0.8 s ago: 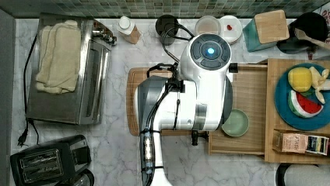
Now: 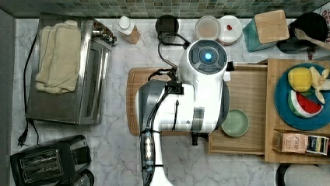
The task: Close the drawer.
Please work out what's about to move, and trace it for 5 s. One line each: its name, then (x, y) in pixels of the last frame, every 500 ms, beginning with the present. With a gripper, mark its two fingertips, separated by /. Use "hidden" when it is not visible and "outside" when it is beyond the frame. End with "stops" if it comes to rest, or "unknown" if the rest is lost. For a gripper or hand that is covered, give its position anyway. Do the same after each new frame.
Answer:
wooden drawer with black handle: (237, 108) (237, 108) (237, 108) (237, 108) (237, 108) (237, 108) (240, 108) (247, 108) (257, 109) (272, 109) (287, 109)
small green bowl: (235, 123) (235, 123) (235, 123) (235, 123) (235, 123) (235, 123) (238, 123) (246, 123) (250, 123) hidden hidden
robot gripper: (192, 82)/(192, 89) (188, 88)/(188, 95) (180, 92)/(180, 99) (175, 96)/(175, 103) (172, 100)/(172, 106) (171, 103)/(171, 109) (180, 103)/(180, 109) (198, 103)/(198, 110) (215, 103)/(215, 109) (231, 102)/(231, 108) (247, 101)/(247, 107)

